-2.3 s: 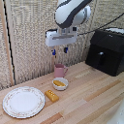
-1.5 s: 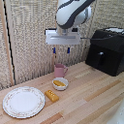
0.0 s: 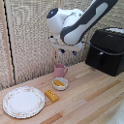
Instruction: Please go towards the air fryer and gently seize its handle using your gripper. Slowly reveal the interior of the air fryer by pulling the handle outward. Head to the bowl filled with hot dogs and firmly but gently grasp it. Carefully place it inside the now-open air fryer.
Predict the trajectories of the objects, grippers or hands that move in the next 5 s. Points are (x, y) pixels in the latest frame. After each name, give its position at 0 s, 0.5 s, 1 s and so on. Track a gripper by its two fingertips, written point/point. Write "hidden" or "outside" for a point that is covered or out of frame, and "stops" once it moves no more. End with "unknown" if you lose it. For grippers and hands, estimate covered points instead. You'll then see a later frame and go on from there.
black air fryer drawer: (104, 59) (104, 59) (104, 59) (104, 59) (104, 59) (104, 59) (104, 59) (104, 59) (103, 59) (103, 60) (101, 61)
gripper: (74, 54)/(64, 53) (77, 56)/(69, 53) (82, 56)/(75, 53) (89, 58)/(82, 54) (96, 59)/(89, 55) (100, 59)/(94, 55) (102, 59)/(97, 54) (103, 60)/(97, 56) (102, 59)/(98, 57) (101, 60)/(97, 59) (97, 62)/(93, 61)

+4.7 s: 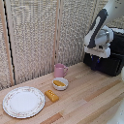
black air fryer drawer: (102, 60) (100, 62) (100, 62) (97, 63) (96, 64) (95, 65) (94, 66) stops
gripper: (99, 61)/(95, 60) (96, 64)/(92, 62) (96, 64)/(92, 63) (94, 61)/(89, 60) (90, 65)/(86, 64) (89, 70)/(85, 68) (89, 66)/(82, 64) (88, 60)/(79, 58) (80, 61)/(70, 59) (76, 65)/(65, 64) (75, 71)/(64, 72)

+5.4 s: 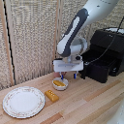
white bowl with hot dogs: (60, 84) (61, 84) (62, 84) (62, 80) (61, 71) (61, 61) (63, 50) (74, 47) (85, 46) (93, 50) (94, 57)
gripper: (75, 77)/(65, 78) (76, 81)/(65, 83) (75, 83)/(67, 85) (71, 83)/(69, 83) (69, 72)/(68, 73) (70, 60)/(69, 60) (72, 51)/(72, 51) (83, 47)/(82, 46) (95, 48)/(94, 48) (102, 51)/(102, 51) (104, 60)/(103, 60)

